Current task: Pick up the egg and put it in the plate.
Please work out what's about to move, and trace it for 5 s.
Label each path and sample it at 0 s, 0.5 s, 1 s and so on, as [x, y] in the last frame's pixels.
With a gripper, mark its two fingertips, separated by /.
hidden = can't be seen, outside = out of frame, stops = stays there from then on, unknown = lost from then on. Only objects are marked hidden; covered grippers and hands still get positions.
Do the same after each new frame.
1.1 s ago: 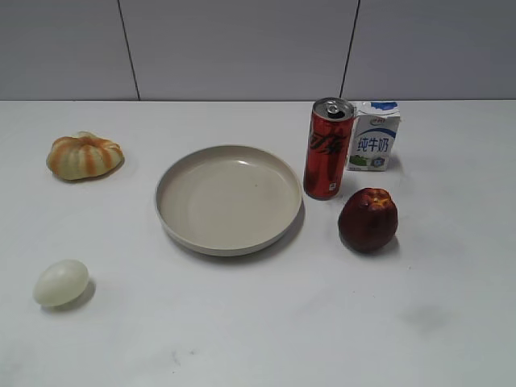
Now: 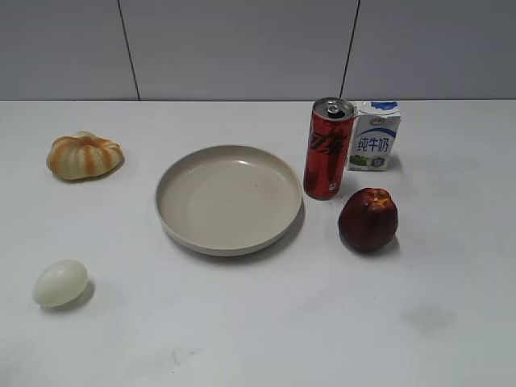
white egg: [61, 283] [61, 283] [64, 268] [69, 250] [73, 231] [171, 156] [236, 183] [252, 203] [256, 205] [249, 200] [250, 203]
robot's left gripper: outside outside [26, 255]/[53, 286] [53, 280]/[77, 308] [69, 229]/[90, 250] [176, 129]/[202, 141] [235, 188]/[257, 203] [229, 165]/[262, 187] [48, 116]/[93, 127] outside outside

